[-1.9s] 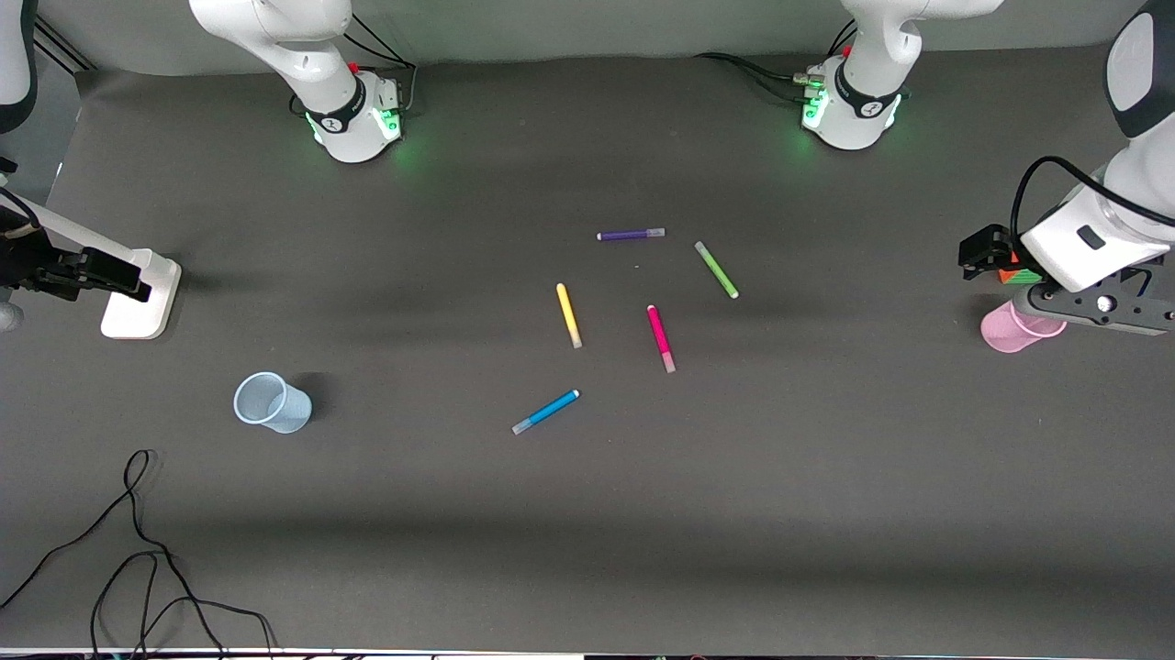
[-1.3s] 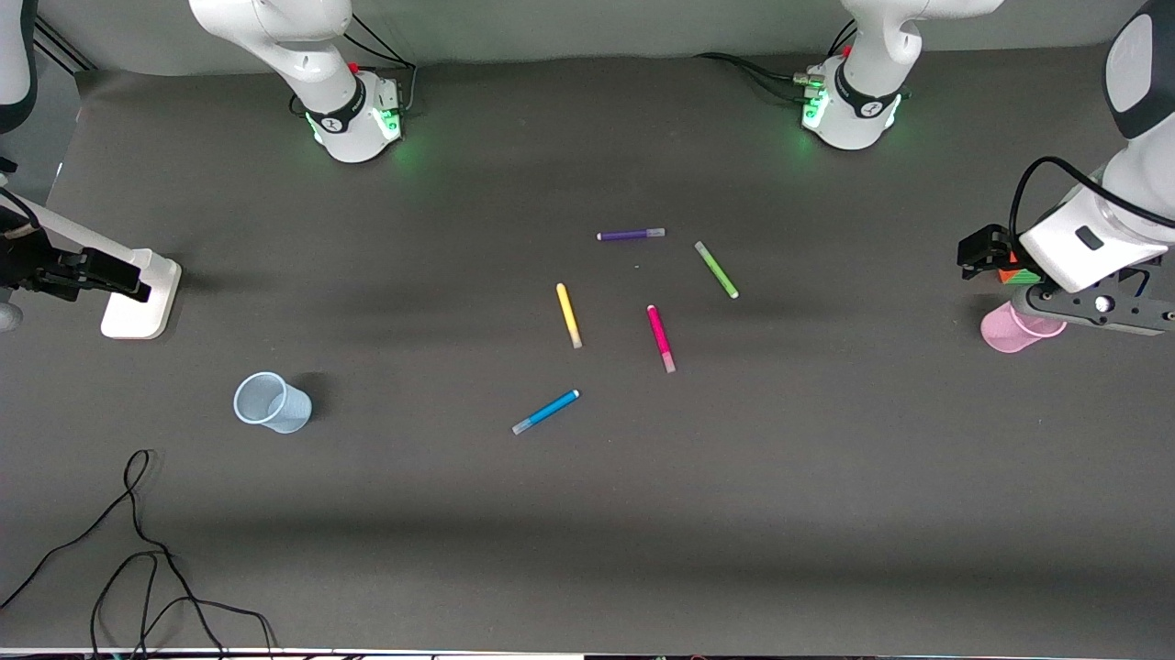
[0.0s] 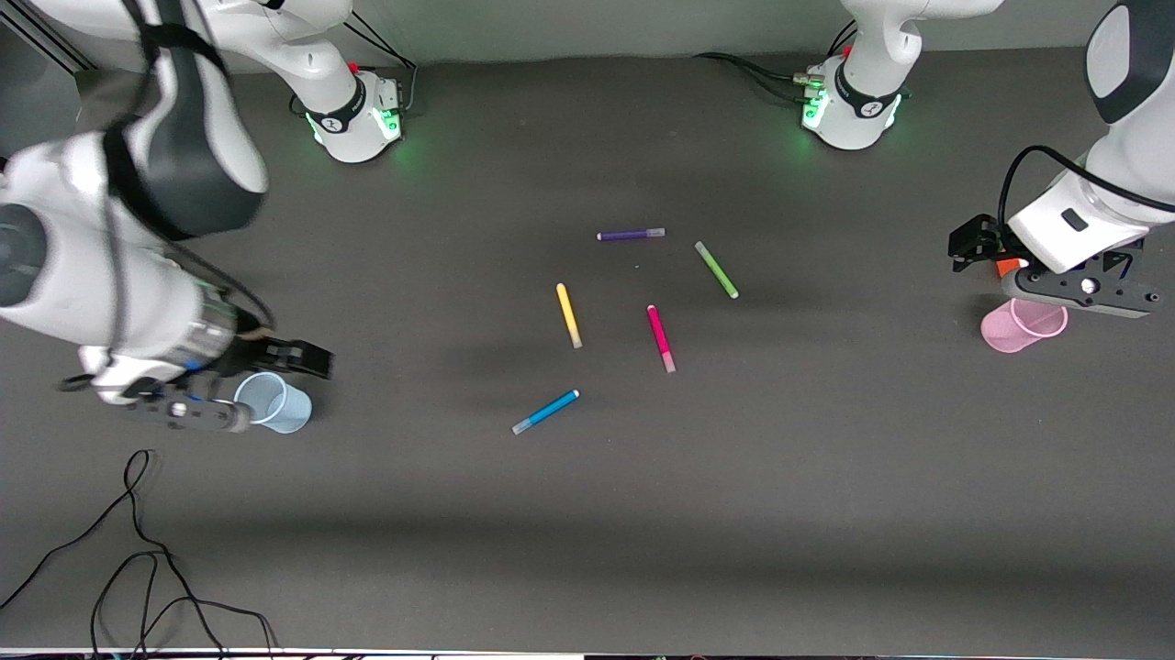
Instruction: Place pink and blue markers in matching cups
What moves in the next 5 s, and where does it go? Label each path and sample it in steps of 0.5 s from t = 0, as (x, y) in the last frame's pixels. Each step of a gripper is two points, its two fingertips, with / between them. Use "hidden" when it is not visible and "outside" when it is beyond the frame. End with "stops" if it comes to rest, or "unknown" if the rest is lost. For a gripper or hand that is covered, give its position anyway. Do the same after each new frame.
pink marker: (661, 339) (661, 339) (661, 339) (661, 339) (661, 339) (661, 339) (661, 339) hidden hidden (736, 315) (895, 314)
robot's left gripper: (959, 265)/(1035, 277) (952, 265)/(1026, 277) (888, 277)/(955, 281) (776, 309)/(836, 302) (703, 338)/(755, 328) (675, 344)/(722, 331) (658, 341)/(700, 329) (665, 338)/(690, 330) (674, 337)/(682, 334) (726, 327)/(736, 325) (889, 325)/(901, 327)
robot's right gripper: (265, 365)/(328, 372) (370, 374)/(421, 404) (441, 366)/(478, 410) (510, 330)/(545, 375) (526, 327)/(557, 373) (529, 361)/(557, 405) (536, 380)/(562, 421) (536, 382)/(560, 422) (538, 379)/(563, 418) (542, 381)/(566, 418) (552, 388)/(567, 411)

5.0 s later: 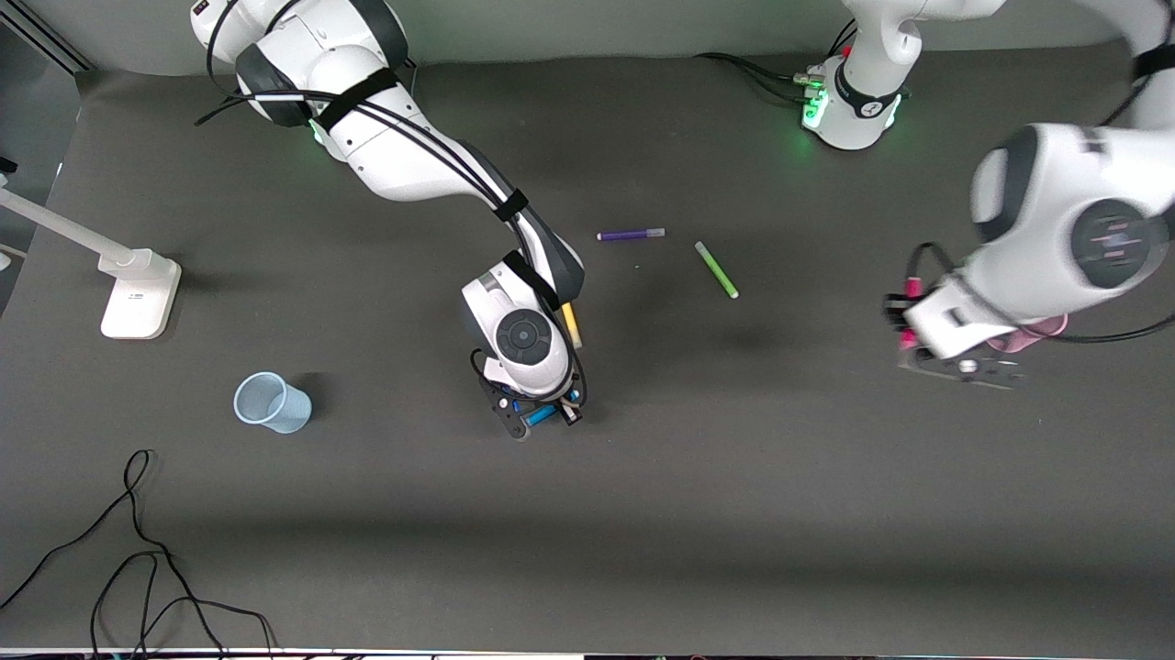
blue marker: (545, 411) (544, 397) (543, 383) (542, 370) stops
pink marker: (911, 313) (955, 313) (1000, 312) (1042, 312) (1029, 317) (1023, 319) stops
robot's left gripper: (902, 325)/(914, 328) (1002, 324)/(1013, 330) (1049, 305)/(1056, 314) (1040, 305)/(1044, 315) (1024, 313)/(1028, 322) (1020, 310)/(1027, 327) (1046, 298)/(1068, 350) (1099, 261)/(1135, 318) (1038, 218)/(1100, 264) (923, 237)/(997, 260) (899, 255)/(974, 271)
robot's right gripper: (553, 390)/(566, 410) (559, 398)/(565, 406) (539, 389)/(546, 398) (503, 361)/(506, 364) (493, 358)/(496, 361) (535, 364)/(558, 386) (542, 358)/(570, 386) (552, 367)/(565, 381) (556, 366)/(568, 378) (548, 358)/(576, 386) (541, 351)/(567, 377)

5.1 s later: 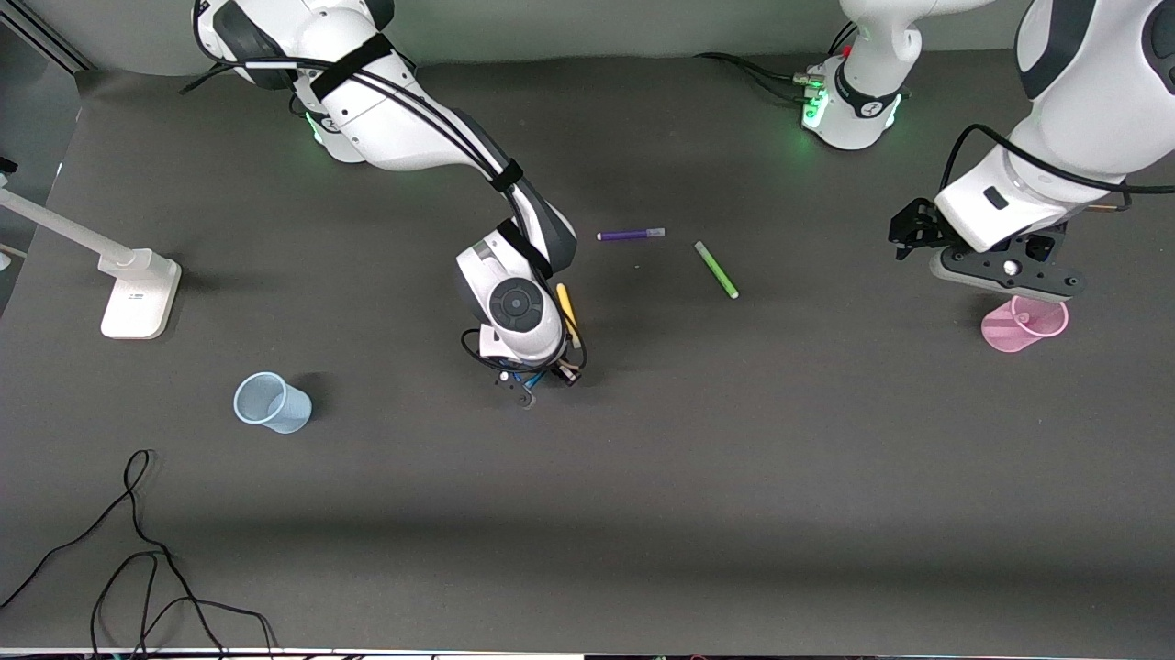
blue marker: (545, 370) (500, 370) (454, 369) (395, 365) (330, 359) (266, 354) (258, 362) (261, 373) (273, 396) stops
robot's left gripper: (903, 254)/(977, 269) (901, 254)/(976, 269) (895, 254)/(970, 270) (907, 256)/(983, 270) (918, 259)/(994, 272) (921, 260)/(996, 273) (958, 260)/(1030, 266) (948, 259)/(1019, 266) stops
robot's right gripper: (544, 354)/(564, 375) (552, 363)/(558, 369) (493, 364)/(500, 370) (355, 328)/(365, 333) (243, 315)/(252, 319) (243, 335)/(251, 337) (257, 346)/(263, 349) (251, 351)/(262, 356) (226, 355)/(262, 369) (167, 349)/(227, 357) (139, 325)/(201, 333)

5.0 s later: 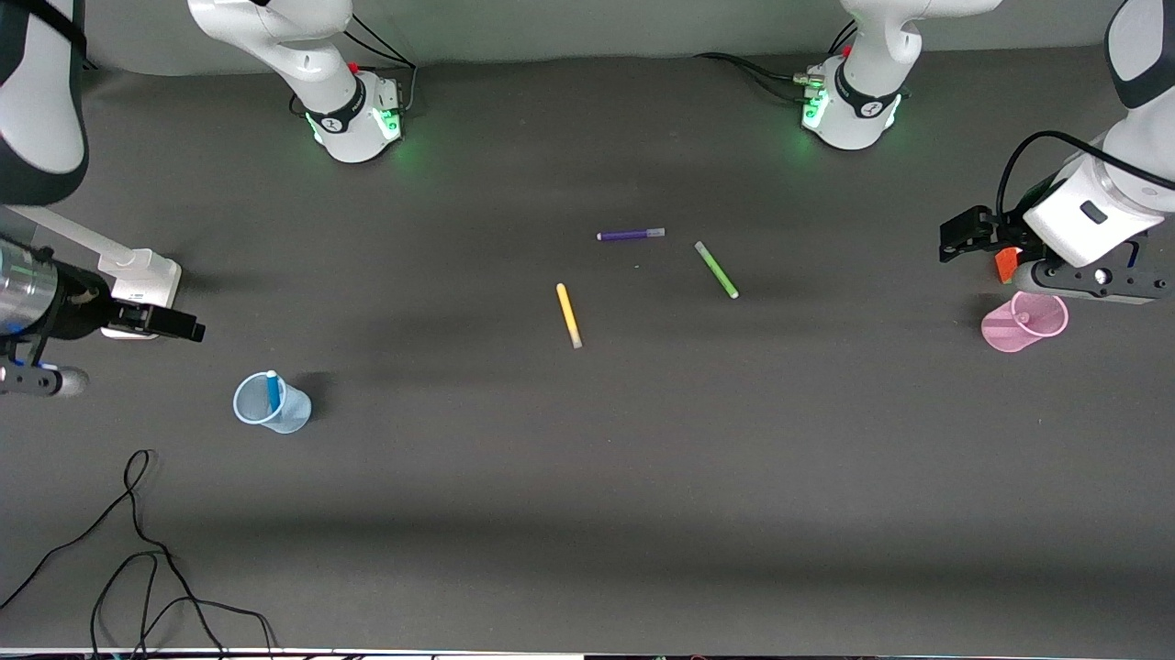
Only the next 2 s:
robot's right gripper: (139, 327)/(201, 335) (127, 300)/(189, 307) (87, 287)/(150, 296) (91, 279)/(154, 286) (86, 280)/(151, 284)

